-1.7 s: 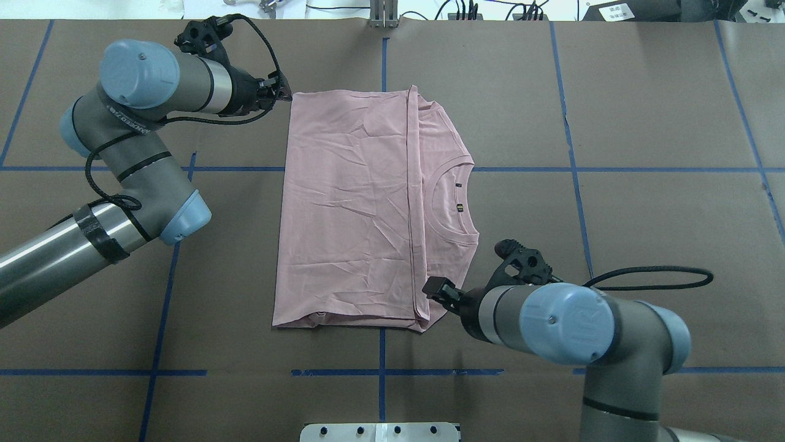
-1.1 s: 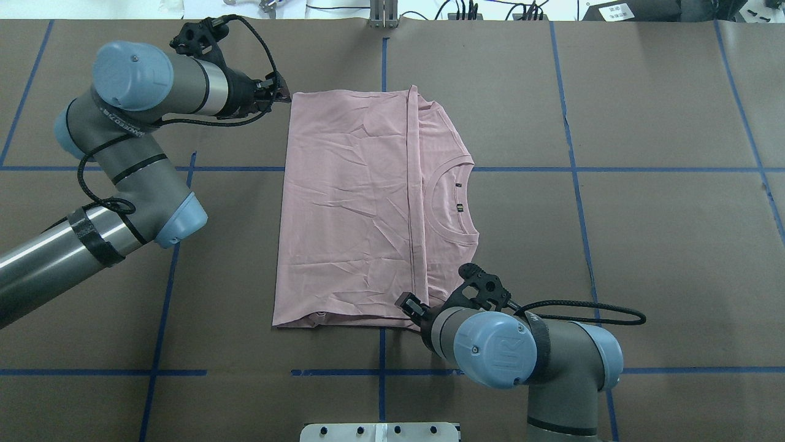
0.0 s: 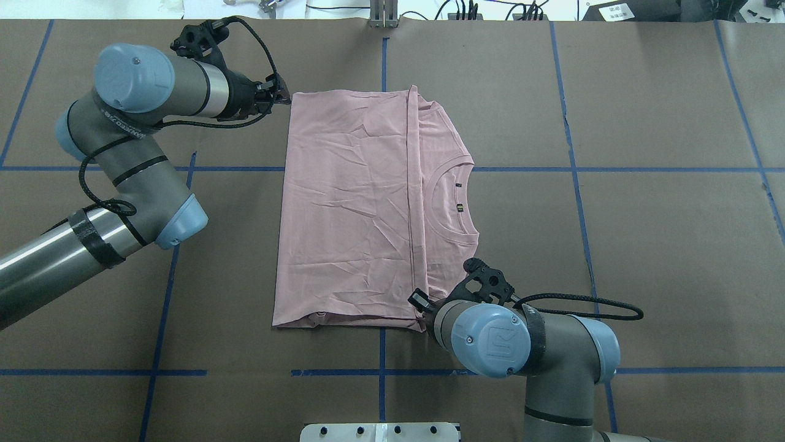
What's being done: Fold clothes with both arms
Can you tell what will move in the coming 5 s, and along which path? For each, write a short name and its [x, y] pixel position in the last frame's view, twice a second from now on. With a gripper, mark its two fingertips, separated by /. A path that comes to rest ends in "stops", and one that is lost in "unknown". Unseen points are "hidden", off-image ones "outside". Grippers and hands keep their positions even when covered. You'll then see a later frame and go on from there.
pink T-shirt: [373, 209] [373, 209] [373, 209] [375, 209] [378, 212] [378, 212] [378, 212] [378, 212] [379, 218] [384, 234] [385, 222]
robot's left gripper: [271, 109]/[289, 100] [268, 110]/[286, 101] [259, 160]/[277, 148] [284, 273]/[304, 258] [286, 317]/[305, 301] [279, 327]/[298, 310] [275, 331]/[296, 314] [277, 334]/[295, 319] [289, 327]/[290, 326] [289, 329]/[290, 328] [296, 275]/[297, 275]
robot's right gripper: [424, 309]/[437, 319] [426, 307]/[427, 307] [430, 304]/[430, 304] [439, 310]/[439, 310] [441, 311]/[441, 312] [440, 312]/[441, 312] [439, 312]/[440, 312] [439, 312]/[439, 312] [439, 312]/[439, 312] [452, 322]/[452, 322] [461, 271]/[461, 271]

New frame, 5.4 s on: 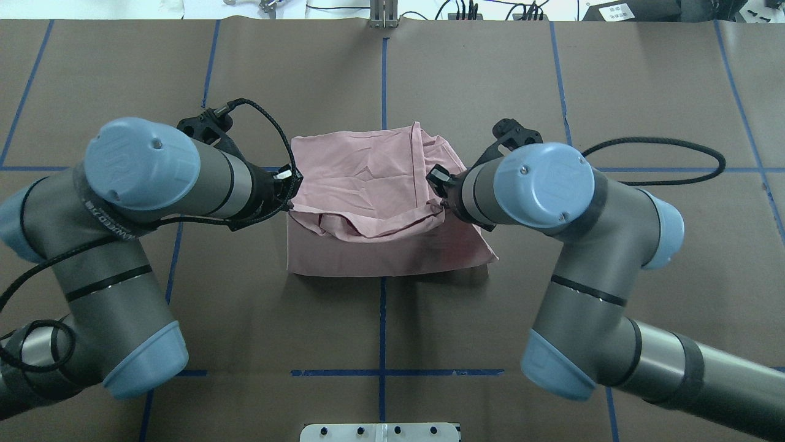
pink T-shirt: [384, 204] [384, 196] [382, 190] stops
robot's left gripper: [289, 205]/[290, 204] [286, 160]/[287, 160] [285, 142]/[285, 142] [271, 119]/[275, 117] [233, 115]/[269, 102] [159, 108]/[200, 106] outside outside outside outside outside
robot's right gripper: [446, 202]/[446, 202] [437, 152]/[437, 153] [434, 133]/[434, 133] [440, 119]/[446, 123] [460, 66]/[493, 84] [579, 47]/[619, 62] [733, 29]/[781, 29] outside outside outside outside

